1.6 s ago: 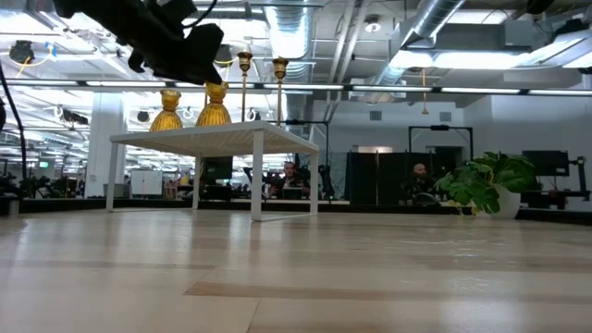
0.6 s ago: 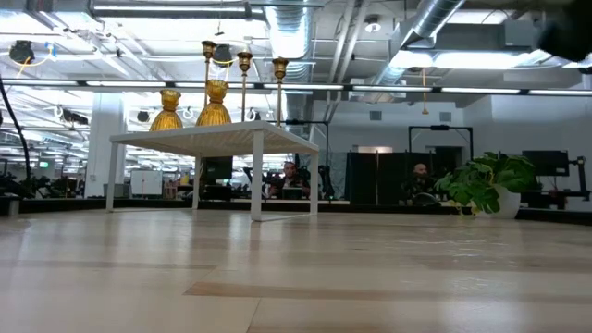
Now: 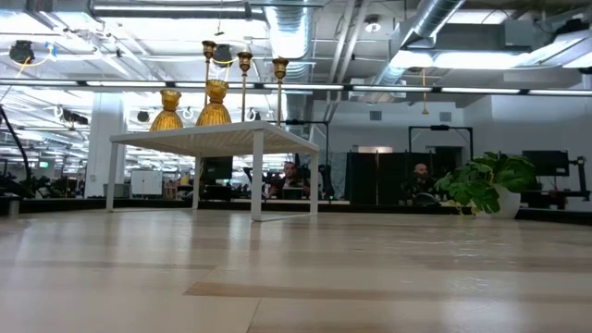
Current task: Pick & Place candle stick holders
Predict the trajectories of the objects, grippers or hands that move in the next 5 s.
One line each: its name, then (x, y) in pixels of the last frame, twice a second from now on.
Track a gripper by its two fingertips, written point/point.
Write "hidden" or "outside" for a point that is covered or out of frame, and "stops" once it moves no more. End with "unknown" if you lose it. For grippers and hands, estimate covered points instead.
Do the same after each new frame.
amber ribbed glass candle holder: hidden hidden hidden hidden hidden (541, 174) (436, 139) (352, 90) (278, 76) (266, 89) (266, 98)
robot's right gripper: outside outside outside outside outside (556, 167)/(527, 175) (414, 120)/(407, 130) (335, 70)/(334, 81) (262, 58)/(263, 66) (244, 79)/(246, 86) (238, 77)/(242, 83)

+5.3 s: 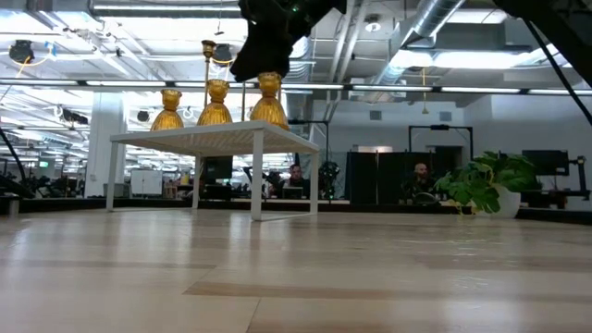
amber ribbed glass candle holder: (269, 102) (269, 102) (269, 102) (269, 102) (268, 102) (267, 102) (265, 104) (262, 103) (259, 103) (235, 100) (229, 99)
robot's right gripper: (234, 73)/(238, 80) (225, 63)/(227, 67) outside/(225, 13) (318, 7)/(318, 7) (303, 70)/(303, 70) (279, 114)/(279, 114) (279, 113)/(279, 113) (299, 119)/(299, 119) (286, 122)/(286, 122) (268, 128)/(268, 128) (313, 36)/(313, 36)

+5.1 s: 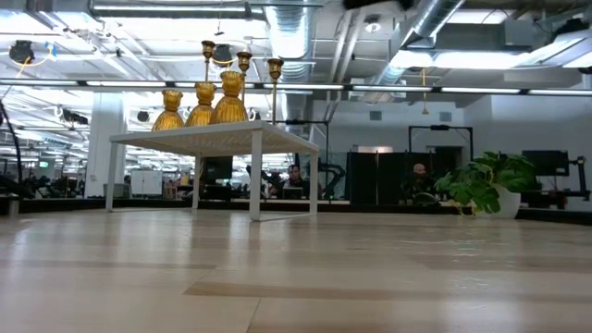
robot's left gripper: outside (200, 33)/(200, 33) (195, 83)/(195, 83) (212, 102)/(212, 102) (222, 103)/(222, 103) (230, 84)/(230, 84) outside outside (141, 3)/(140, 2) (144, 55)/(144, 54) (140, 98)/(140, 98)
robot's right gripper: (338, 13)/(338, 13) outside outside outside outside outside outside outside (467, 28)/(467, 28) (458, 69)/(458, 69) (455, 88)/(455, 88)

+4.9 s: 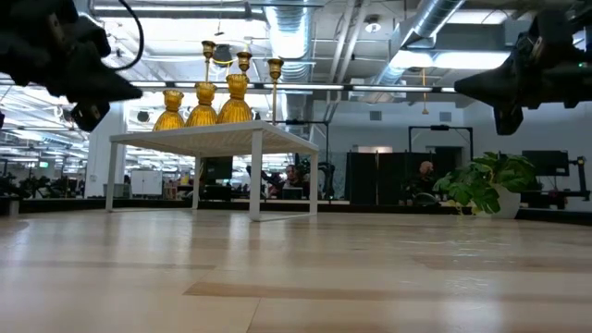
robot's left gripper: (141, 91)/(141, 91) (137, 117)/(137, 116) (138, 118)/(138, 117) (139, 117)/(139, 116) (140, 114)/(140, 114) (140, 113)/(140, 112) (141, 112)/(141, 112) (141, 112)/(141, 111) stops

